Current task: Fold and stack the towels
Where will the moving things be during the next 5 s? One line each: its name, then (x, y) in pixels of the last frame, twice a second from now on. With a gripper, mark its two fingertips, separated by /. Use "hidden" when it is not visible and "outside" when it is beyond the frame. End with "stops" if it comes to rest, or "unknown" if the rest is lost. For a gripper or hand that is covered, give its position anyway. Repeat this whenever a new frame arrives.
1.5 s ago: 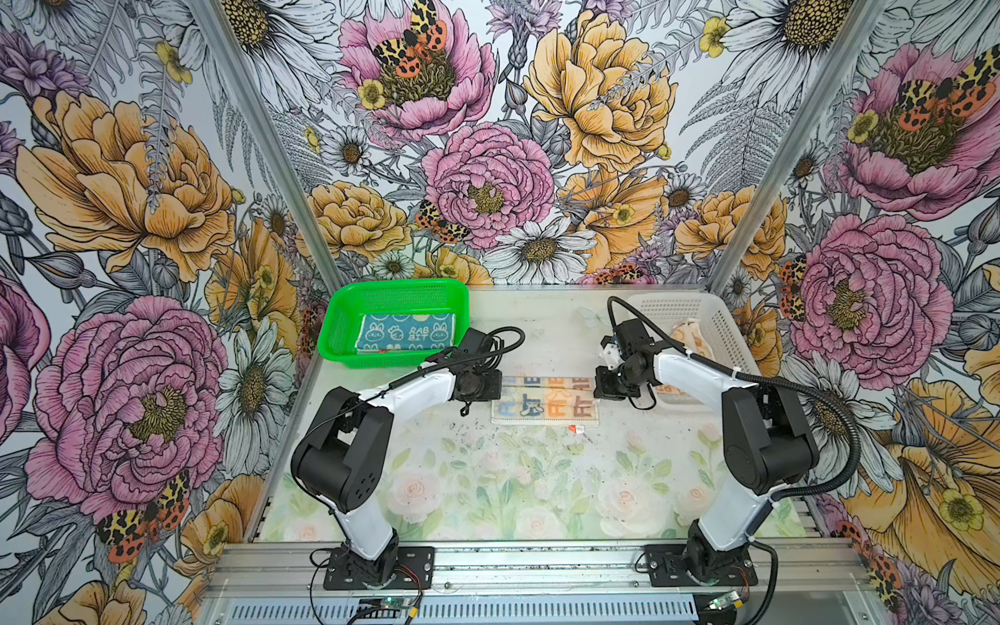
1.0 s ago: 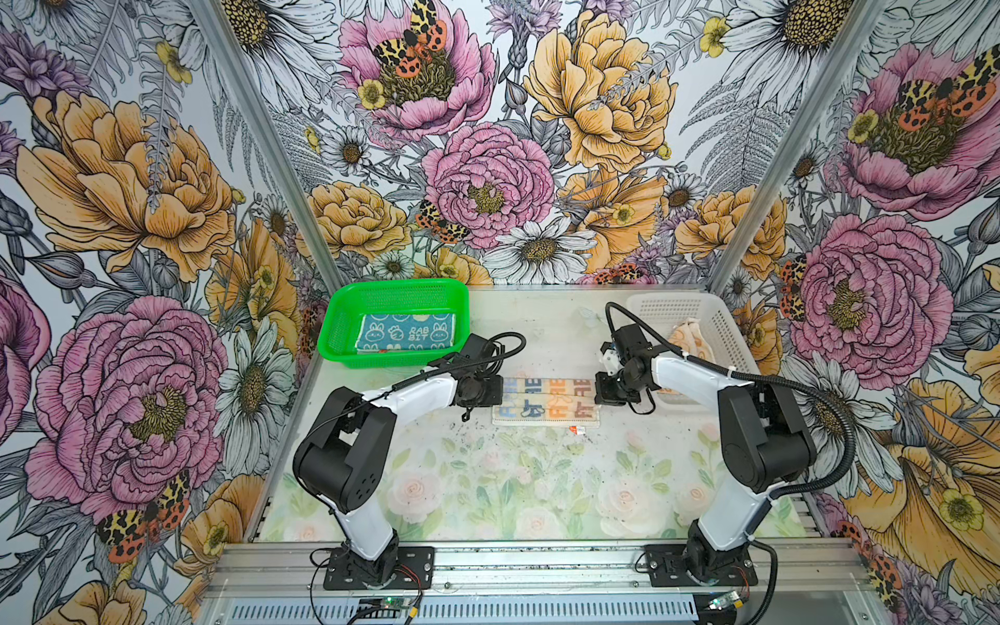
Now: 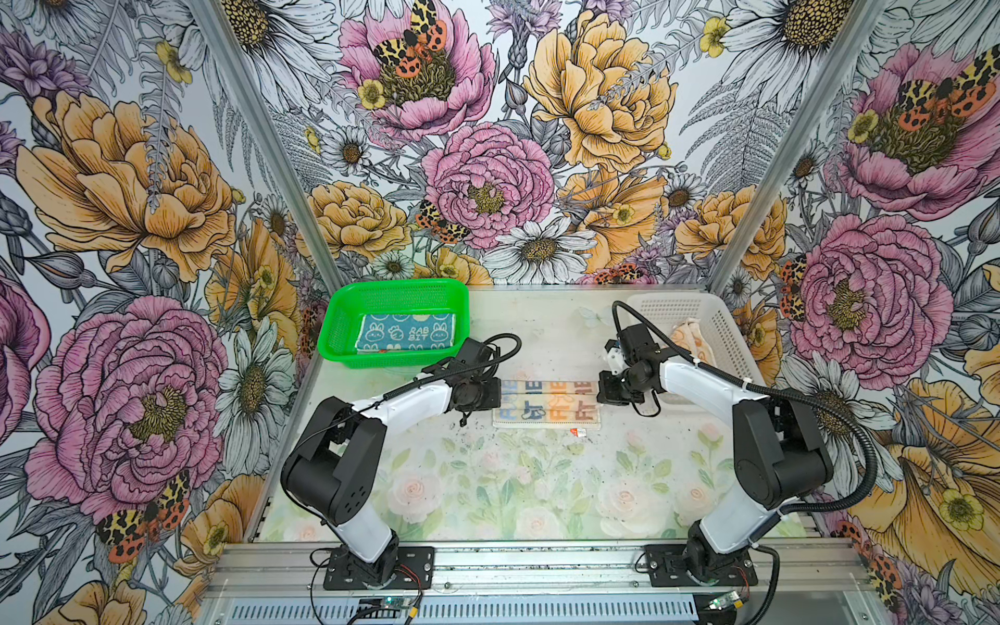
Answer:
towel with coloured letters: (547, 403) (547, 405) (547, 406) (547, 406) (547, 406) (547, 406) (547, 406) (547, 406) (547, 406) (544, 404) (529, 387)
left gripper: (498, 402)/(498, 406) (498, 403)/(498, 408) (498, 404)/(498, 409) (500, 406)/(500, 414) (515, 383)/(515, 401) (527, 387)/(528, 408) (531, 394)/(532, 416) (522, 395)/(516, 416) (514, 397)/(500, 417) (514, 398)/(505, 407) (506, 374)/(500, 378)
right gripper: (598, 397)/(598, 402) (598, 399)/(598, 404) (598, 401)/(598, 406) (596, 400)/(596, 409) (590, 387)/(595, 400) (578, 396)/(588, 407) (572, 403)/(583, 413) (573, 403)/(584, 413) (573, 403)/(584, 413) (572, 403)/(583, 412) (566, 395)/(578, 404)

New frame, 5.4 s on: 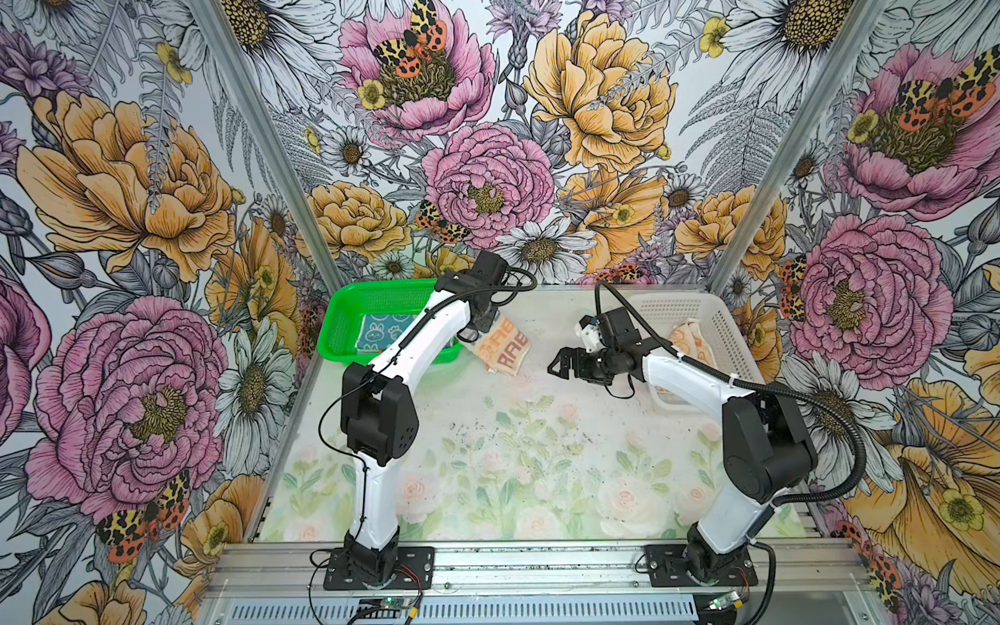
towel with coloured letters: (489, 339) (453, 311) (433, 318) (417, 328) (411, 331) stops
left gripper: (481, 325)/(477, 330) (439, 306)/(434, 309) (415, 314)/(410, 318) (405, 322)/(400, 325) (401, 323)/(394, 327) (398, 323)/(388, 328) (406, 321)/(390, 329) (430, 311)/(411, 320) (489, 314)/(472, 325) (568, 336)/(547, 353) (583, 342)/(561, 361)
right gripper: (548, 367)/(562, 378) (523, 352)/(539, 362) (520, 350)/(535, 360) (516, 351)/(532, 362) (515, 353)/(531, 363) (514, 354)/(531, 364) (525, 348)/(541, 358) (564, 324)/(578, 336) (641, 323)/(653, 336) (660, 342)/(674, 355) (660, 362)/(669, 371)

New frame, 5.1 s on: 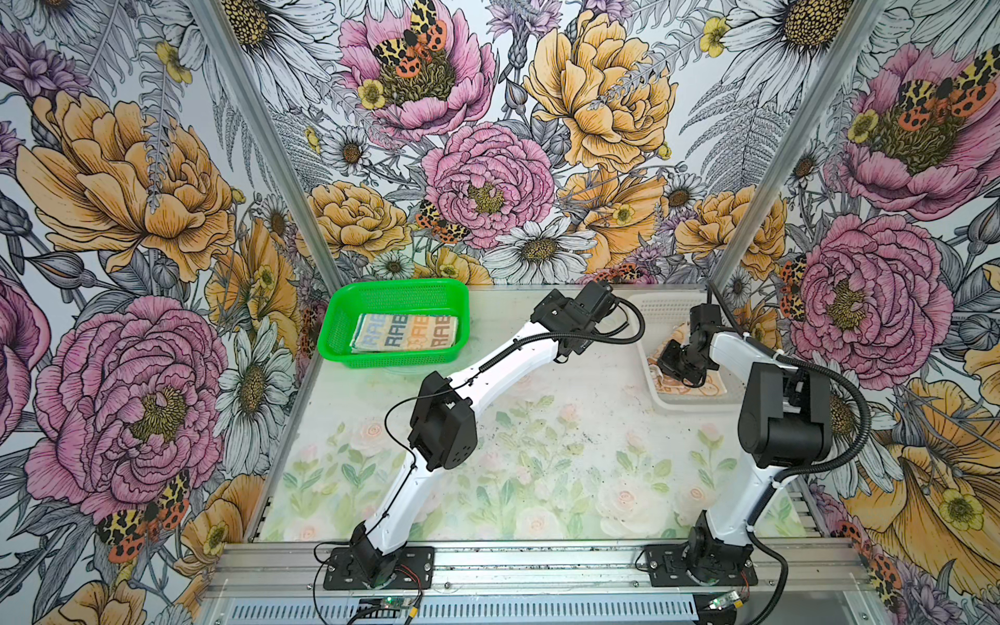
orange rabbit-print towel: (684, 362) (637, 334) (519, 374) (467, 401) (467, 402) (467, 402) (468, 402) (480, 404) (513, 405) (531, 409) (533, 411)
left gripper: (583, 342)/(561, 361) (569, 334)/(548, 353) (499, 338)/(491, 361) (474, 348)/(473, 372) (476, 359)/(476, 382) (480, 367)/(480, 390) (488, 379)/(489, 401) (506, 391)/(509, 412) (545, 398)/(548, 419) (560, 398)/(563, 420) (553, 391)/(555, 414)
right gripper: (659, 366)/(667, 373) (642, 302)/(645, 308) (570, 322)/(578, 332) (533, 370)/(544, 379) (518, 374)/(529, 381) (511, 366)/(520, 372) (512, 365)/(518, 370) (527, 365)/(530, 370) (564, 369)/(567, 373) (580, 373)/(584, 378) (579, 374)/(587, 379)

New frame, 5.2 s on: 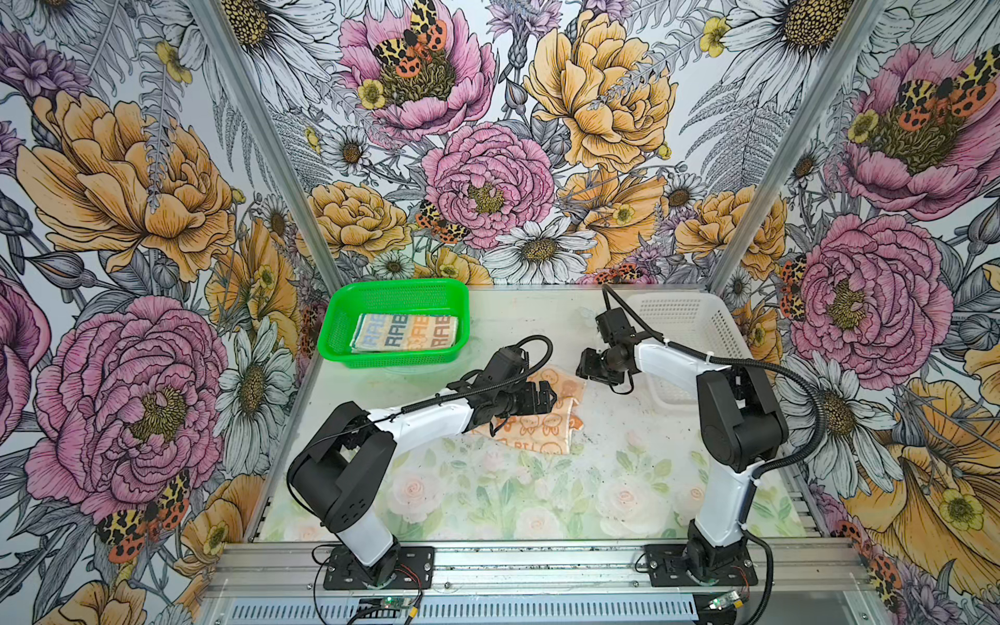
orange rabbit-print towel: (533, 411) (533, 411) (533, 411) (536, 409) (569, 406) (572, 406) (575, 409) (575, 409) (575, 409) (573, 408) (564, 387)
left gripper: (550, 387)/(552, 411) (550, 389)/(552, 411) (548, 391)/(550, 414) (553, 398)/(555, 420) (600, 413)/(602, 436) (554, 352)/(555, 374) (537, 356)/(536, 375) (535, 363)/(532, 378) (530, 372)/(527, 378) (528, 372)/(525, 378) (520, 342)/(517, 348)
right gripper: (577, 372)/(586, 378) (570, 372)/(578, 380) (566, 380)/(570, 384) (569, 367)/(573, 372) (580, 347)/(584, 352) (581, 347)/(586, 352) (581, 351)/(586, 355) (581, 352)/(586, 357) (581, 355)/(586, 359) (581, 355)/(586, 359) (589, 339)/(592, 344)

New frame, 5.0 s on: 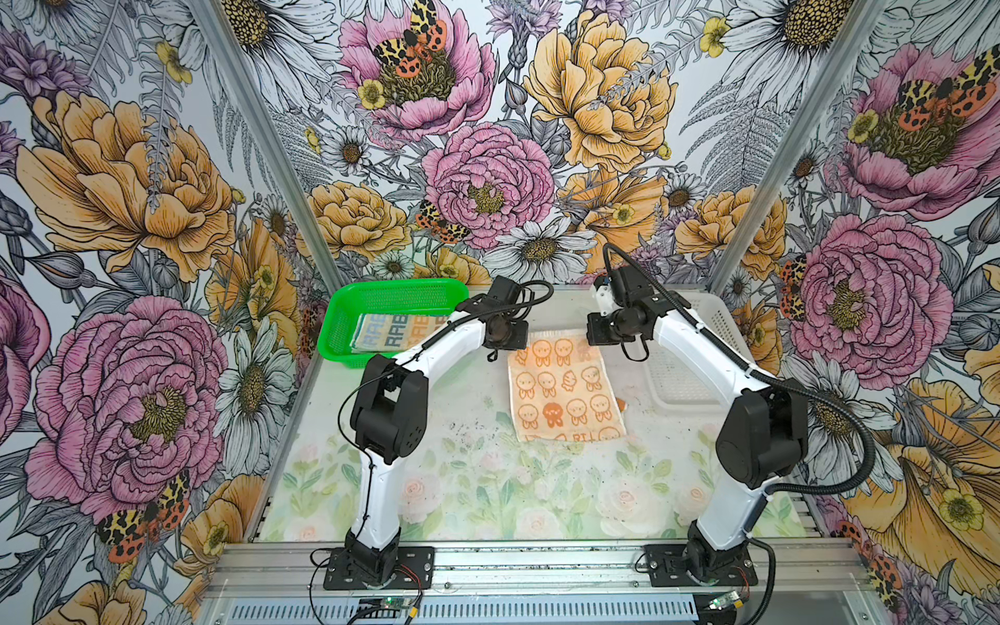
orange rabbit-print towel: (564, 387) (558, 383) (552, 379) (545, 378) (542, 385) (541, 403) (541, 414) stops
left gripper: (520, 342)/(517, 348) (512, 314)/(510, 321) (505, 286)/(504, 293) (502, 272)/(502, 278) (509, 311)/(509, 317) (507, 348)/(507, 354) (505, 382)/(505, 389) (503, 395)/(503, 402) (503, 414)/(503, 421) (515, 401)/(515, 414) (530, 378)/(530, 400)
right gripper: (589, 339)/(592, 344) (596, 311)/(599, 316) (604, 283)/(606, 289) (602, 270)/(604, 277) (584, 309)/(587, 314) (584, 354)/(586, 359) (583, 389)/(586, 393) (584, 402)/(586, 406) (582, 422)/(585, 427) (578, 428)/(584, 435) (573, 430)/(584, 439)

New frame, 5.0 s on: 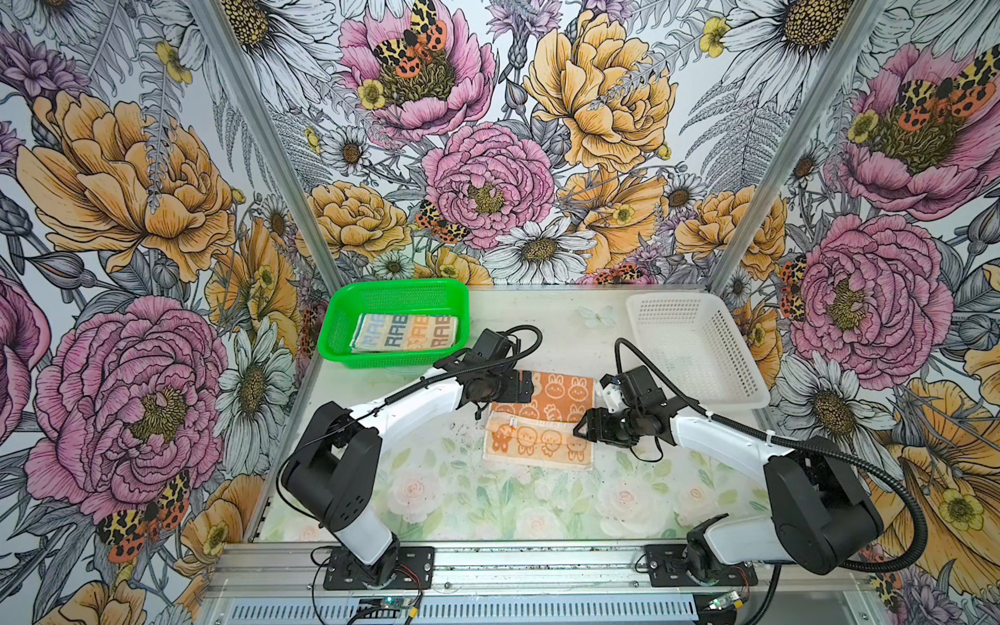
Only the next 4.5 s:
left gripper: (530, 378)/(530, 400) (542, 376)/(542, 398) (547, 374)/(547, 396) (547, 373)/(547, 395) (546, 373)/(547, 395) (538, 362)/(540, 384) (531, 371)/(535, 393) (528, 398)/(533, 420) (536, 402)/(541, 423) (530, 355)/(534, 375)
right gripper: (573, 430)/(584, 439) (571, 425)/(585, 436) (564, 419)/(578, 429) (550, 436)/(568, 447) (548, 450)/(570, 461) (555, 400)/(573, 411) (554, 364)/(568, 374) (547, 359)/(562, 367) (545, 355)/(562, 362) (555, 361)/(570, 369)

